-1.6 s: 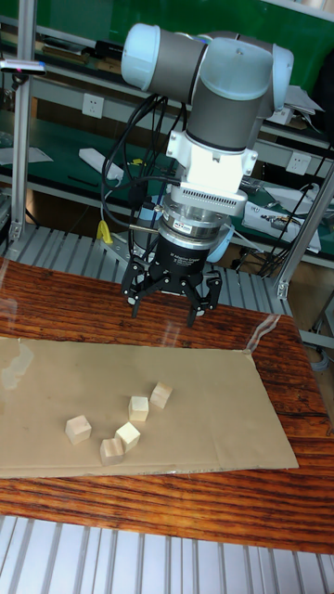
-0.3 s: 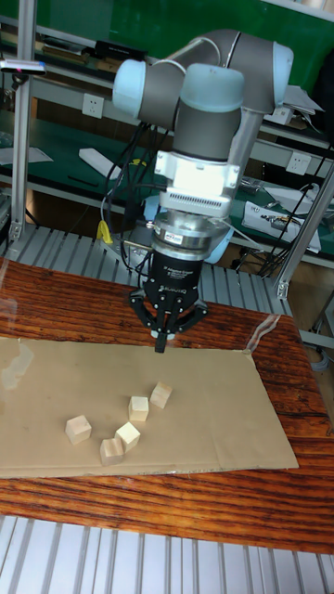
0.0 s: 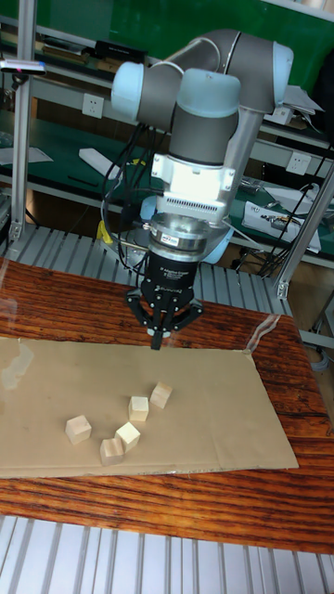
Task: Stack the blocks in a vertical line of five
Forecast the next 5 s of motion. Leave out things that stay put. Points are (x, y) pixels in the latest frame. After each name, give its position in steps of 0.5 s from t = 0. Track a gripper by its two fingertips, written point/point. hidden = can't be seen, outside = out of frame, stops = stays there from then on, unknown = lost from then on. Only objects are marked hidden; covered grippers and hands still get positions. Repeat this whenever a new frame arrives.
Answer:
black two-finger gripper: (153, 349)/(158, 349) (150, 353)/(154, 353) (146, 357)/(150, 358) (143, 359)/(153, 360) (136, 365)/(155, 368) (133, 368)/(157, 372) (133, 365)/(157, 368) (135, 363)/(157, 366) (138, 366)/(160, 368) (137, 374)/(163, 377) (126, 387)/(153, 390)

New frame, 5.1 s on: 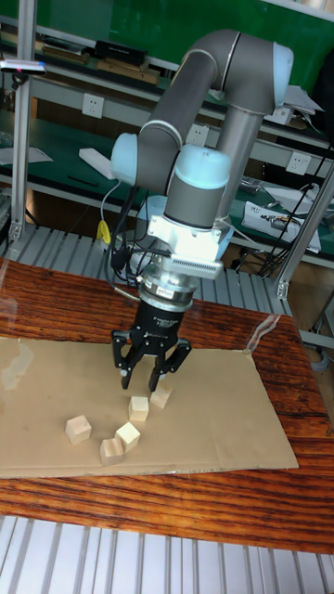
pale wooden cube: (139, 409) (139, 409) (139, 409) (139, 409) (142, 399) (146, 388) (158, 386) (159, 389) (153, 394) (145, 403) (133, 418)
black two-finger gripper: (125, 388)/(152, 391) (127, 397)/(155, 399) (128, 407)/(158, 407) (127, 412)/(156, 413) (131, 402)/(157, 403) (135, 393)/(158, 394) (147, 390)/(169, 392) (148, 392)/(170, 395) (144, 397)/(166, 399) (138, 407)/(160, 407) (125, 421)/(148, 420)

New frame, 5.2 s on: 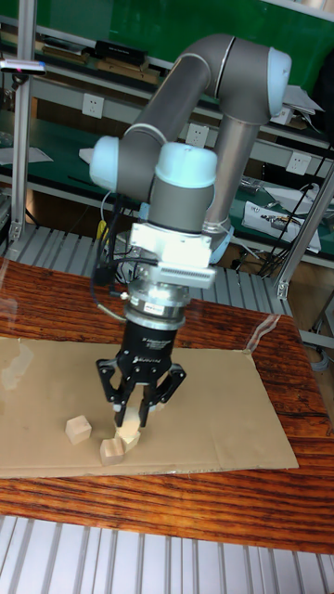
pale wooden cube: (128, 424) (124, 433) (126, 446) (130, 461) (133, 476) (130, 479) (125, 471) (121, 459) (118, 442) (115, 425) (120, 411)
cream wooden cube: (128, 436) (128, 436) (128, 436) (128, 436) (128, 436) (128, 436) (128, 436) (129, 434) (130, 428) (130, 420) (130, 419)
brown striped wooden cube: (112, 452) (112, 452) (112, 452) (112, 452) (112, 452) (112, 452) (111, 449) (108, 443) (105, 429) (102, 413) (102, 410)
black two-finger gripper: (118, 426)/(142, 426) (113, 437)/(138, 437) (115, 450)/(140, 450) (119, 464)/(145, 464) (123, 479)/(150, 478) (121, 483)/(147, 481) (116, 476)/(141, 474) (112, 464)/(136, 463) (109, 448)/(132, 447) (106, 430)/(129, 429) (110, 417)/(133, 415)

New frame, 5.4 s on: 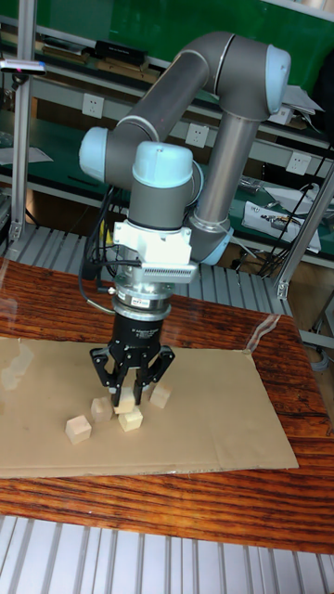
pale wooden cube: (124, 400) (131, 403) (136, 405) (135, 406) stops
black two-finger gripper: (115, 406)/(138, 405) (122, 408)/(144, 407) (128, 411)/(149, 408) (128, 412)/(149, 409) (128, 413)/(149, 410) (125, 410)/(152, 406) (123, 408)/(156, 401) (131, 409)/(157, 403) (152, 418)/(156, 417) (153, 431)/(158, 430) (146, 432)/(150, 431)

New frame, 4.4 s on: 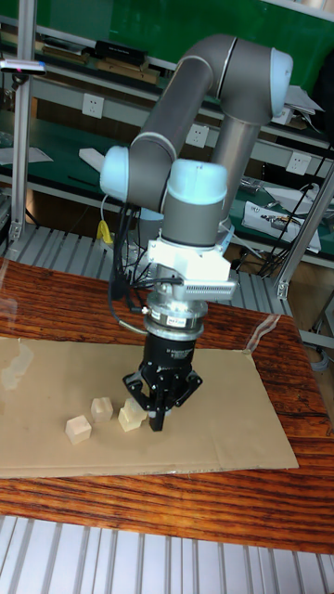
black two-finger gripper: (155, 431)/(159, 430) (147, 431)/(151, 431) (143, 431)/(147, 430) (142, 429)/(146, 429) (140, 428)/(144, 427) (148, 420)/(160, 414) (158, 410)/(181, 399) (162, 404)/(192, 386) (158, 403)/(188, 381) (159, 403)/(182, 387) (161, 404)/(175, 393)

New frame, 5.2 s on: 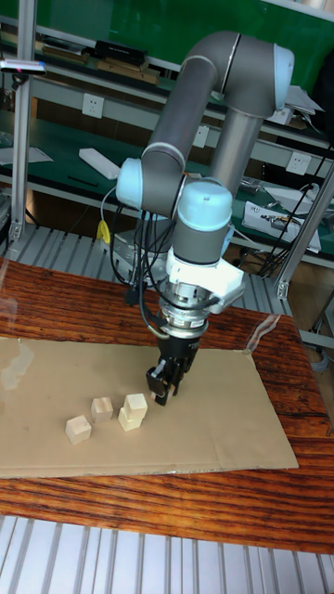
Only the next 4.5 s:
tan wooden cube: (163, 393) (161, 388) (160, 384) (150, 385) (138, 387) (139, 389) (140, 392) (139, 394) stops
black two-finger gripper: (161, 404)/(174, 394) (156, 400)/(173, 392) (152, 395)/(172, 390) (141, 397)/(162, 393) (129, 400)/(150, 396) (130, 402)/(151, 399) (131, 405)/(153, 402) (130, 407)/(153, 404) stops

